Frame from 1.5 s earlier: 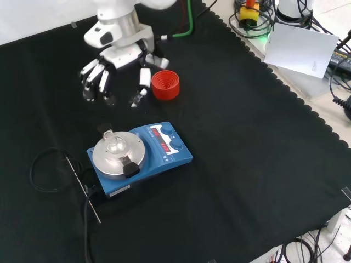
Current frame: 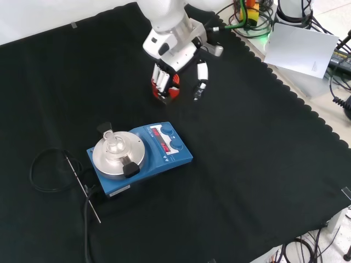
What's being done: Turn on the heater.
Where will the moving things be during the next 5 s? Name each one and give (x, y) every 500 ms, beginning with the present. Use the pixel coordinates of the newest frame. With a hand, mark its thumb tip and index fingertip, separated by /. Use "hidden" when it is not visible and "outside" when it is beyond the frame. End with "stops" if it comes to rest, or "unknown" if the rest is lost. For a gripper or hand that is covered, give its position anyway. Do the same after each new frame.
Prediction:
white and black robot hand: (196, 98)/(166, 102) (197, 100)/(170, 109) (198, 104)/(172, 116) (200, 111)/(173, 125) (200, 114)/(173, 130) (200, 117)/(173, 135) (199, 120)/(173, 138) (199, 121)/(174, 139) stops

